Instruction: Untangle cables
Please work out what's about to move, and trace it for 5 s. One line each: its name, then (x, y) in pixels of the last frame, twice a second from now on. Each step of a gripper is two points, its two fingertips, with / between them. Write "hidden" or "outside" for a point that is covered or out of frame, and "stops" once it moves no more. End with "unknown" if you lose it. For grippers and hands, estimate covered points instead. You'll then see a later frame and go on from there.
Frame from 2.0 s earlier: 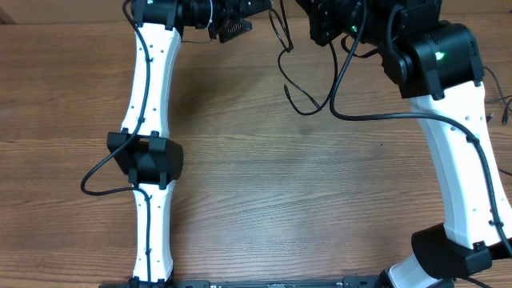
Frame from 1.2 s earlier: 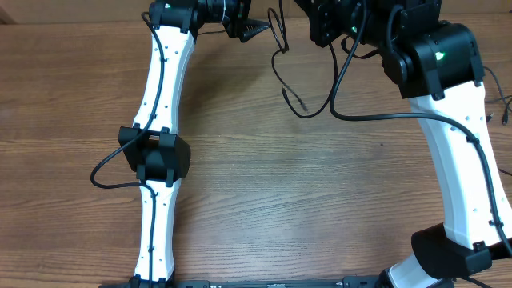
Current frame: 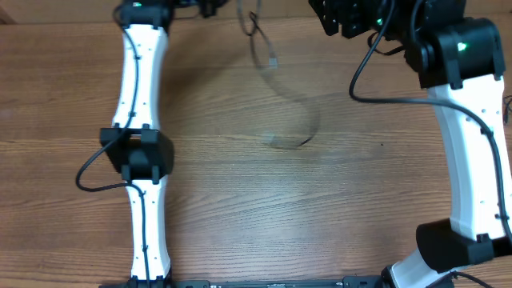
knotted black cable with silver plug: (274, 74) (259, 76) (261, 78) (290, 63) (319, 49) (349, 34) (340, 36) (333, 39) (312, 50) (280, 68) (296, 77)
robot's left gripper: outside outside outside outside outside outside outside (234, 34)/(234, 34) outside outside outside
robot's right gripper: (311, 2)/outside (282, 16)/(310, 5) (281, 13)/(308, 2) outside (446, 11)/(446, 11) (363, 10)/(363, 10) (355, 9)/(355, 9) (335, 1)/(335, 1) outside (286, 10)/(286, 10) (298, 7)/(298, 7)

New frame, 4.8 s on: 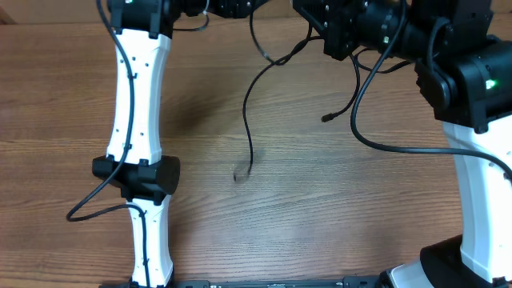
knotted black cable with silver plug: (286, 82) (310, 70) (306, 67) (285, 74) (278, 77) (274, 79) (270, 81) (275, 79) (281, 77) (287, 74) (287, 67)
robot's left gripper: outside outside (275, 2)/outside (273, 17)/(274, 17) (193, 28)/(193, 28) (250, 27)/(250, 27) (276, 21)/(276, 21) (295, 29)/(295, 29) (285, 13)/(285, 13) outside outside
robot's right gripper: (298, 6)/(298, 6) outside (300, 0)/(301, 0) (295, 9)/(295, 9) outside (291, 14)/(326, 8) outside (276, 11)/(307, 5) (288, 14)/(319, 9) outside outside

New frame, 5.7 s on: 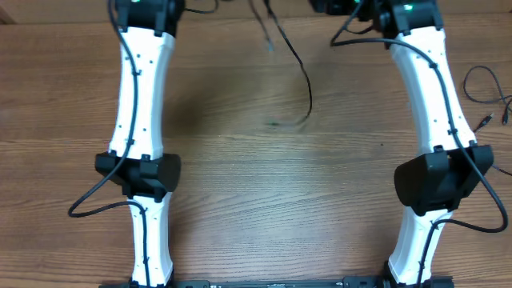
knotted black cable with silver plug: (286, 56) (278, 70) (269, 84) (261, 98) (267, 91) (272, 85) (272, 84) (270, 83) (272, 86) (280, 92) (318, 96)
robot's left gripper: outside outside (225, 33)/(226, 33) (255, 73)/(255, 73) (269, 65)/(269, 65) (277, 65)/(277, 65) (273, 63)/(274, 63) (271, 60)/(271, 60) (275, 60)/(276, 60) (293, 65)/(293, 65) (281, 73)/(281, 73)
robot's right gripper: outside outside (312, 1)/(336, 1) (313, 10)/(337, 9) (292, 45)/(309, 33) (275, 47)/(285, 23) (296, 28)/(313, 6) (285, 33)/(301, 13) (277, 33)/(292, 13) (277, 22)/(281, 16) (322, 9)/(322, 9)

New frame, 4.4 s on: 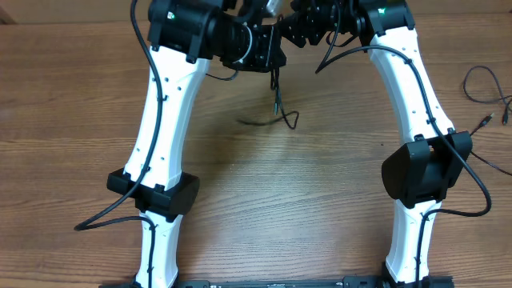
knotted black cable with silver plug: (277, 90) (304, 95) (341, 94) (338, 85) (329, 74) (328, 76) (328, 79) (325, 83) (321, 86) (319, 86) (319, 77)
robot's left gripper: (287, 62)/(287, 62) (290, 72)/(290, 72) (233, 96)/(233, 97) (242, 33)/(256, 34) (287, 51)/(311, 59) (314, 46)/(334, 59) (306, 60)/(326, 71) (316, 51)/(338, 67) (293, 45)/(318, 61) (293, 43)/(312, 56) (287, 62)/(287, 62)
robot's right gripper: (275, 28)/(289, 9) (290, 16)/(291, 16) (403, 20)/(403, 20) (354, 19)/(354, 19) (368, 5)/(368, 5) (365, 11)/(365, 11) (370, 8)/(370, 8) (360, 9)/(360, 9) (355, 11)/(355, 11) (352, 16)/(352, 16) (357, 22)/(357, 22)

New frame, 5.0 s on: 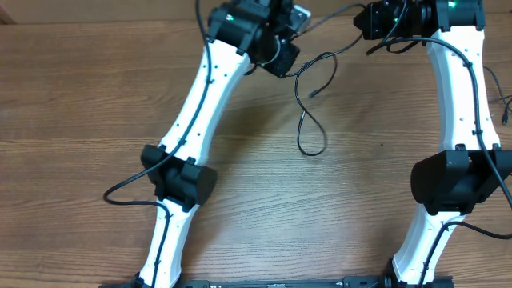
knotted black cable with silver plug: (319, 77) (341, 66) (416, 56) (399, 54) (382, 52) (365, 50) (324, 53) (283, 56) (278, 58) (295, 58) (313, 58)
robot's left gripper: (285, 64)/(285, 64) (260, 77)/(260, 77) (266, 49)/(268, 50) (266, 51)/(291, 65) (285, 40)/(311, 57) (310, 34)/(334, 54) (328, 40)/(328, 41) (294, 38)/(295, 38) outside outside outside
robot's right gripper: (359, 21)/(359, 21) (430, 9)/(430, 9) (412, 25)/(412, 25) outside outside outside outside (373, 9)/(420, 0) (327, 9)/(365, 0) (318, 8)/outside (316, 6)/outside

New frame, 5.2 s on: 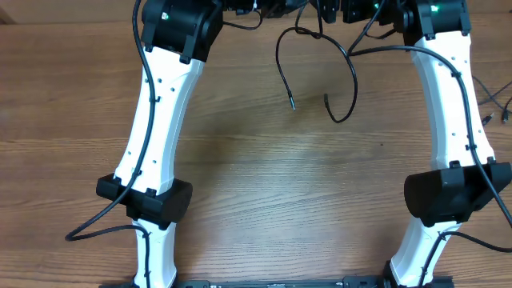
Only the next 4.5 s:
knotted black cable with silver plug: (320, 58) (323, 42) (315, 37) (301, 29) (304, 34) (308, 39) (361, 43) (447, 41) (422, 34) (416, 34)
thin looped black cable: (491, 96) (491, 96) (491, 96) (491, 96) (491, 96) (490, 96) (487, 96) (481, 95) (478, 93) (478, 91)
robot's left gripper: outside outside outside outside outside outside (183, 18)/(183, 18) (206, 21)/(206, 21) (254, 24)/(282, 35) (316, 19)/(331, 40)
robot's right gripper: outside outside outside outside outside outside (438, 14)/(438, 14) outside outside outside

